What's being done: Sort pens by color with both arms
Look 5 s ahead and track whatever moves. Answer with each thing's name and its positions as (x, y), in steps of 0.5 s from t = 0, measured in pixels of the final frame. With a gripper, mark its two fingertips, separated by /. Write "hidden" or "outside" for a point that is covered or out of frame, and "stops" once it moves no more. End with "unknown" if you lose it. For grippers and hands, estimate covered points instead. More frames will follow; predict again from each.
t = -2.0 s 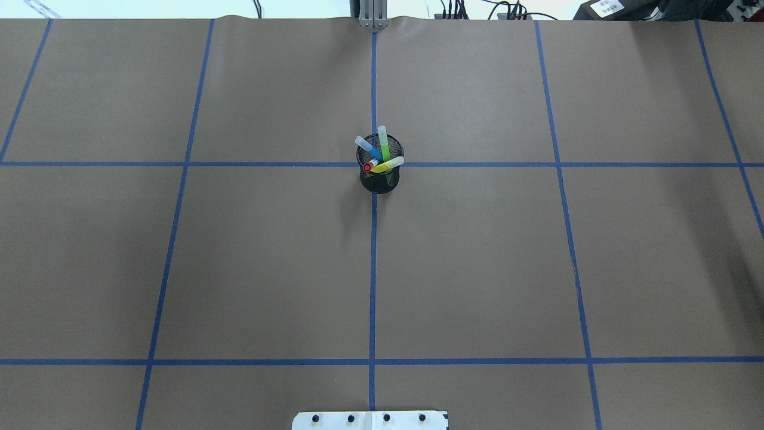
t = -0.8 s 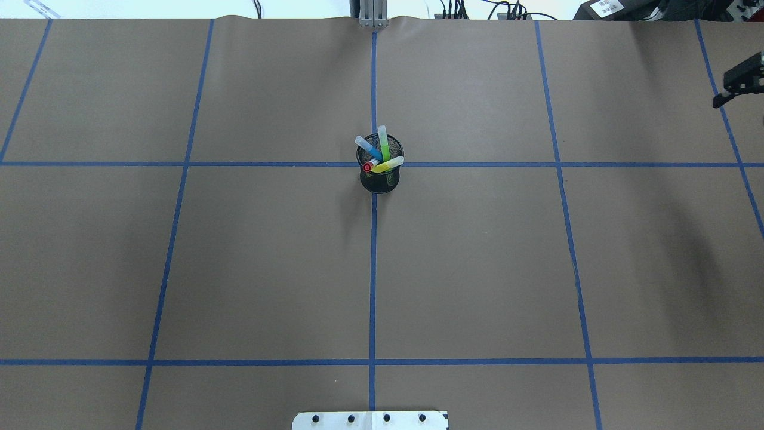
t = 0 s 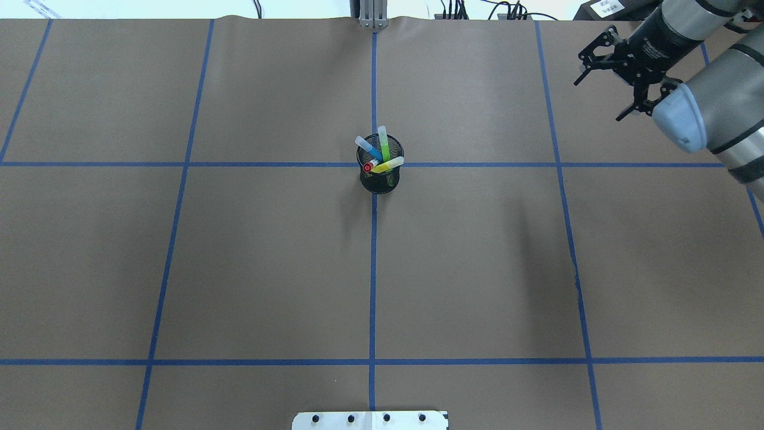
robot's right gripper: (560, 80)/(597, 113) (487, 64)/(523, 94) (419, 75)/(455, 105) (386, 79)/(413, 114) (358, 101)/(376, 137) (350, 116)/(365, 145) (356, 129)/(367, 148) (356, 132)/(367, 152) (358, 135)/(367, 152) (357, 137)/(367, 154) (355, 143)/(364, 159)

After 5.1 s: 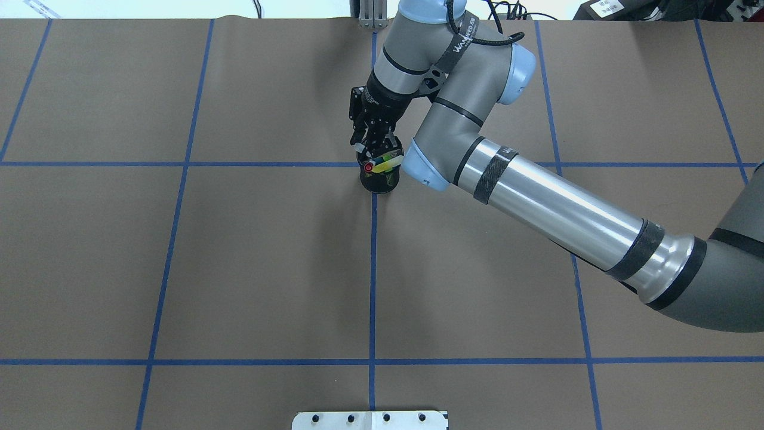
blue highlighter pen: (374, 153) (375, 155) (375, 154) (386, 135) (393, 96) (400, 54) (398, 67) (395, 85) (386, 137) stops
robot's left gripper: outside outside outside outside outside outside (40, 13)/(94, 9) (172, 82)/(226, 67) (279, 123)/(328, 104) (327, 146)/(372, 128) (352, 157)/(394, 141)
robot's right gripper: (355, 144)/(364, 159) (356, 149)/(360, 157) (356, 148)/(360, 155) (368, 122)/(372, 129) (376, 90)/(380, 98) (386, 56)/(393, 64) (412, 40)/(419, 46) (405, 69)/(412, 75) (414, 76)/(424, 81) (412, 69)/(434, 81) (433, 66)/(461, 84)

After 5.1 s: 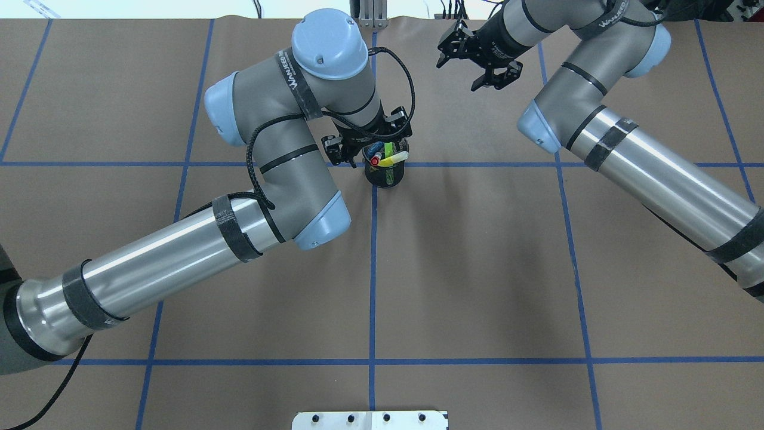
white marker with red cap: (377, 159) (377, 159) (377, 159) (377, 158) (376, 157) (370, 149) (351, 119) (339, 99) hidden hidden hidden
robot's left gripper: (354, 161)/(396, 145) (361, 166)/(395, 155) (365, 165)/(387, 158) (367, 163)/(381, 159) (370, 161)/(379, 158) (370, 154)/(379, 152) (350, 123)/(360, 121) (334, 84)/(343, 83) (325, 77)/(333, 76) (335, 111)/(343, 111) (334, 122)/(351, 121)
robot's right gripper: (440, 66)/(470, 87) (477, 80)/(514, 106) (523, 100)/(561, 128) (563, 98)/(604, 120) (615, 112)/(665, 116) (710, 132)/(760, 135) (739, 137)/outside (607, 115)/(655, 126) (547, 114)/(593, 126) (519, 119)/(562, 134) (510, 118)/(552, 135)

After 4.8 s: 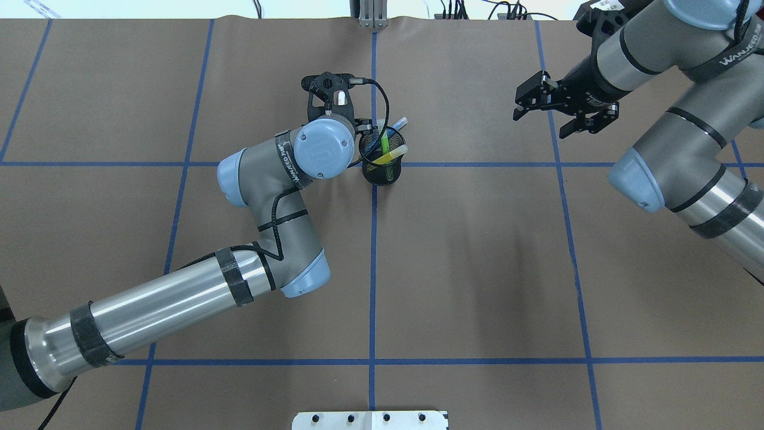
robot's left gripper: (337, 122)/(345, 122) (319, 114)/(361, 114) (279, 73)/(326, 74) (207, 57)/(262, 57) (102, 31)/(163, 36) outside/(50, 24) outside outside outside outside outside/(19, 12)
robot's right gripper: (515, 118)/(557, 135) (500, 115)/(543, 131) (479, 103)/(517, 115) (403, 115)/(442, 119) (377, 115)/(413, 115) (374, 107)/(403, 106) (377, 109)/(400, 108) (375, 112)/(394, 111) (377, 116)/(390, 116) (378, 120)/(387, 119) (377, 120)/(384, 120)

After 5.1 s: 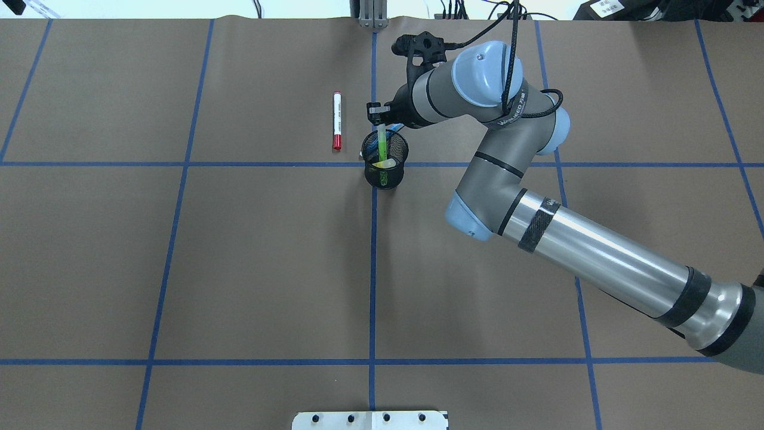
green highlighter pen: (382, 152) (382, 146) (389, 128) (364, 78) (359, 53) (340, 60) (322, 79) (322, 94) (318, 95) (314, 95) (312, 100)
robot's left gripper: outside/(20, 13) outside/(25, 13) outside/(27, 13) outside/(28, 13) outside/(47, 26) stops
robot's right gripper: (376, 120)/(383, 120) (375, 114)/(382, 115) (383, 89)/(390, 90) (365, 34)/(373, 36) (362, 12)/(369, 16) (330, 19)/(338, 22) (324, 44)/(332, 46) (321, 60)/(328, 62) (314, 58)/(321, 59) (310, 57)/(318, 58) (308, 65)/(316, 67)

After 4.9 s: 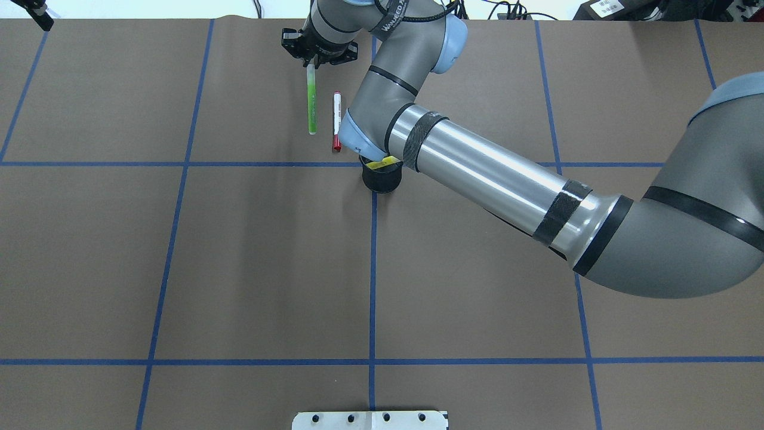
green highlighter pen: (312, 99) (317, 109) (321, 118) (323, 120) (325, 123) (325, 123) (325, 123) (325, 123) (325, 123) (325, 123) hidden
robot's left gripper: outside/(48, 29) outside/(48, 28) outside/(48, 29) outside/(48, 29) outside/(51, 26) (72, 17)/(130, 10) (157, 37)/(211, 21) (256, 61)/(298, 30) (328, 117)/(350, 77) (359, 149)/(375, 109) (383, 163)/(397, 125)
robot's right gripper: (308, 64)/(316, 65) (316, 74)/(323, 75) (318, 84)/(325, 85) (318, 84)/(326, 85) (310, 78)/(332, 82) (316, 70)/(343, 75) (399, 18)/(428, 31) (500, 46)/(535, 64) (584, 88)/(623, 105) (673, 122)/(717, 126) (720, 152)/(763, 154)

